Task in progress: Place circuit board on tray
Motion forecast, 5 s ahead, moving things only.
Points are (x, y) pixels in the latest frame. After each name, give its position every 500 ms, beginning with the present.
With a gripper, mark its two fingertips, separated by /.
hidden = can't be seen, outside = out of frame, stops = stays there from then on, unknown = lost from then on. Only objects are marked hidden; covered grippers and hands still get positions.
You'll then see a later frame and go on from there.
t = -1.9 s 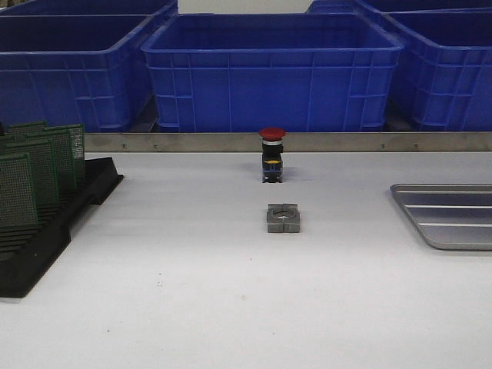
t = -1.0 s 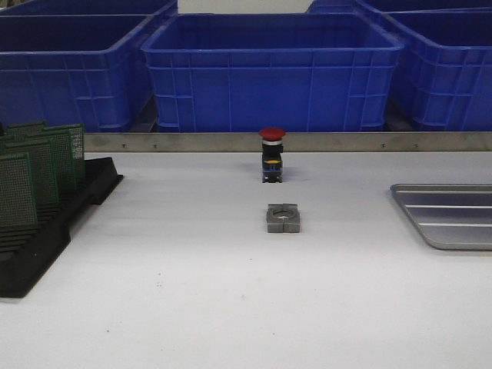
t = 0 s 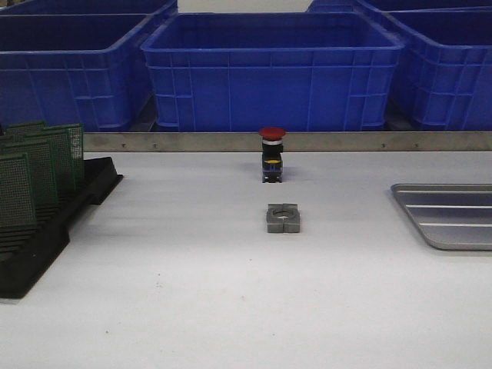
green perforated circuit board: (8, 191) (6, 191) (5, 191) (3, 180) (70, 136) (189, 115) (243, 110) stops
robot's left gripper: outside (27, 142)/(10, 168) (38, 199)/(25, 219) (24, 208)/(24, 209) (94, 142)/(93, 143) (228, 113)/(228, 113) (275, 113)/(275, 114) stops
robot's right gripper: outside outside outside outside outside outside outside outside outside (323, 116)/(352, 99) (227, 152)/(249, 140)

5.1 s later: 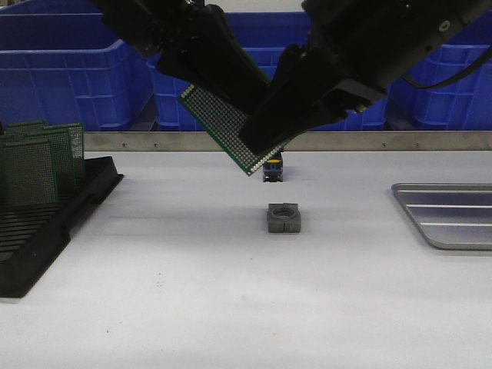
green perforated circuit board: (243, 111) (241, 110) (335, 91) (445, 175) (445, 223) stops
green perforated circuit board: (31, 174) (31, 174) (31, 174) (31, 174) (31, 174) (31, 174) (31, 174) (29, 174) (33, 153) (88, 116) (193, 99)
robot's left gripper: (275, 114)/(275, 115) (276, 113)/(272, 119) (251, 38)/(249, 45) (250, 38)/(248, 44) (190, 76)/(181, 92) (67, 107)/(49, 127) (60, 139)/(43, 159) (62, 163)/(51, 179) (49, 169)/(48, 170) (117, 79)/(117, 79) (234, 70)/(233, 70)
robot's right gripper: (229, 153)/(244, 146) (234, 153)/(234, 153) (330, 127)/(330, 128) (447, 203)/(447, 203) (451, 208)/(490, 219) (452, 203)/(490, 213) (452, 203)/(490, 213) (451, 204)/(489, 214) (451, 204)/(489, 215) (415, 135)/(442, 134) (280, 125)/(302, 109)

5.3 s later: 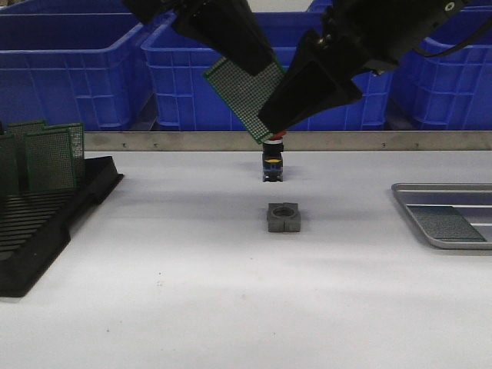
green perforated circuit board: (256, 89) (269, 89) (340, 122) (428, 171) (435, 193) (443, 215) stops
robot's left gripper: (280, 74)/(280, 75) (296, 71)/(296, 71) (259, 64)/(250, 82) (246, 63)/(237, 82) (242, 64)/(235, 79) (167, 19)/(167, 19) outside outside outside stops
robot's right gripper: (258, 128)/(282, 109) (265, 123)/(265, 123) (305, 145)/(305, 145) (431, 214)/(432, 215) (444, 194)/(480, 197) outside outside outside outside stops

